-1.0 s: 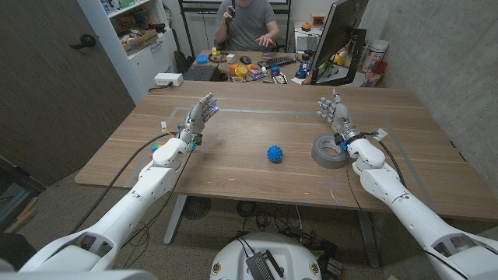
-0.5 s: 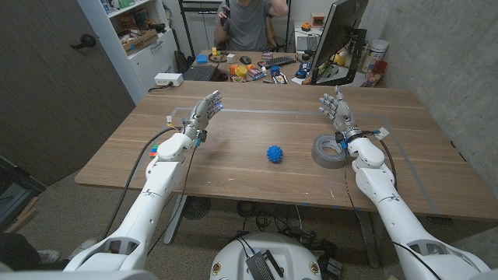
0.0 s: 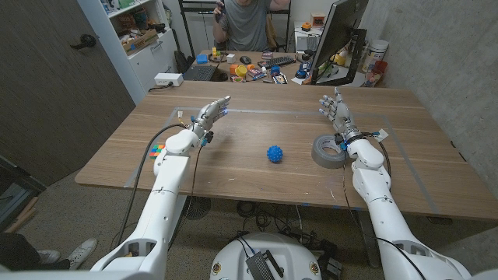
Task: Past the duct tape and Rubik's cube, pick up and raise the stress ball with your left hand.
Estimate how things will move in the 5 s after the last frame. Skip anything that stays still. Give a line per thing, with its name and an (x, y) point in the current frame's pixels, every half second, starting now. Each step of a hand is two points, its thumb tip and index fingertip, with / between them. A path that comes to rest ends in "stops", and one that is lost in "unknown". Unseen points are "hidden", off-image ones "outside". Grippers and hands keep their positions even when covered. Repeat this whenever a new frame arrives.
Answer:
left robot hand: (230, 97)/(228, 103) (246, 103)/(240, 107) (264, 118)/(257, 113) (270, 124)/(264, 114) (275, 130)/(271, 115) (281, 136)/(279, 116) (283, 141)/(282, 124) (285, 147)/(285, 132) (285, 151)/(284, 137) (280, 156)/(279, 142) (277, 159)/(277, 146)

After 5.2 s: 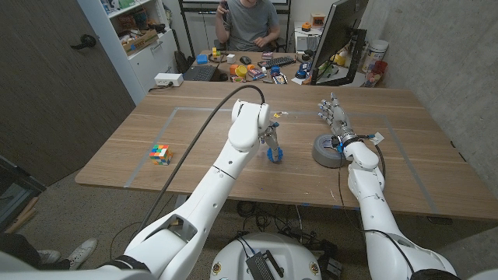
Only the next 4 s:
blue spiky stress ball: (275, 154) (275, 155) (273, 159) (275, 157) (278, 145) (281, 122) (284, 99) (283, 86) (282, 79)
left robot hand: (276, 160)/(276, 147) (276, 159)/(275, 149) (272, 161)/(277, 152) (273, 160)/(279, 152) (275, 148)/(282, 140) (279, 126)/(286, 117) (282, 103)/(289, 93) (280, 90)/(288, 81) (279, 82)/(287, 73)

